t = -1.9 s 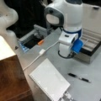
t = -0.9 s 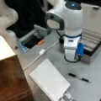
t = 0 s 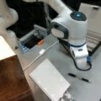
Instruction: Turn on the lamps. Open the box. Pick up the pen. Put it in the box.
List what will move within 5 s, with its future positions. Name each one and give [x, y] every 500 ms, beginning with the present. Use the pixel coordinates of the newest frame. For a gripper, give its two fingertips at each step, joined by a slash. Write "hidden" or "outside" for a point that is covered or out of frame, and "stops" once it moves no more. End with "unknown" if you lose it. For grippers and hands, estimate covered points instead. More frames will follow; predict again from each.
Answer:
gripper: [77, 68]/[73, 58] [80, 71]/[75, 61] [82, 75]/[76, 64] [82, 78]/[76, 67] [82, 81]/[76, 70] [82, 83]/[77, 71] [82, 84]/[76, 72] [82, 84]/[76, 73] [81, 84]/[76, 73] [79, 80]/[78, 77] [79, 77]/[79, 77]

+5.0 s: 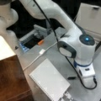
gripper: [79, 77]/[79, 77] [79, 77]/[79, 76] [77, 70]/[77, 70] [79, 65]/[78, 61] [81, 68]/[77, 58] [81, 72]/[77, 61] [84, 75]/[78, 65] [85, 78]/[79, 68] [84, 80]/[78, 70] [83, 82]/[77, 71] [81, 83]/[76, 72]

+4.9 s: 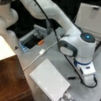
black and silver pen: [79, 77] [79, 77] [79, 77] [79, 77] [79, 77] [79, 73] [77, 66] [73, 60] [68, 52] [70, 44] [73, 35]
gripper: [82, 83]/[76, 72] [81, 84]/[76, 73] [81, 83]/[76, 73] [80, 80]/[78, 76] [79, 78]/[78, 77] [79, 77]/[78, 76] [77, 68]/[76, 67] [73, 62]/[73, 60] [68, 54]/[68, 53] [66, 45]/[67, 44] [70, 35]/[71, 35]

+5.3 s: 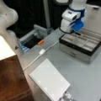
black and silver pen: [74, 32] [78, 31] [81, 31] [82, 33] [82, 35] [81, 37] [80, 39] [79, 40] stops
gripper: [72, 33]/[73, 32] [76, 31]/[77, 30] [79, 33]/[80, 32] [81, 35]/[81, 34] [81, 37]/[81, 36] [79, 39]/[80, 38] [79, 40]/[80, 39] [78, 41]/[81, 38] [77, 42]/[83, 36] [76, 39]/[82, 33] [74, 39]/[80, 33]

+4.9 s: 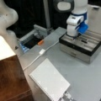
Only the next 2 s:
gripper: [75, 39]/[81, 33] [71, 42]/[77, 36] [63, 50]/[71, 43] [57, 57]/[66, 49] [60, 54]/[68, 46]

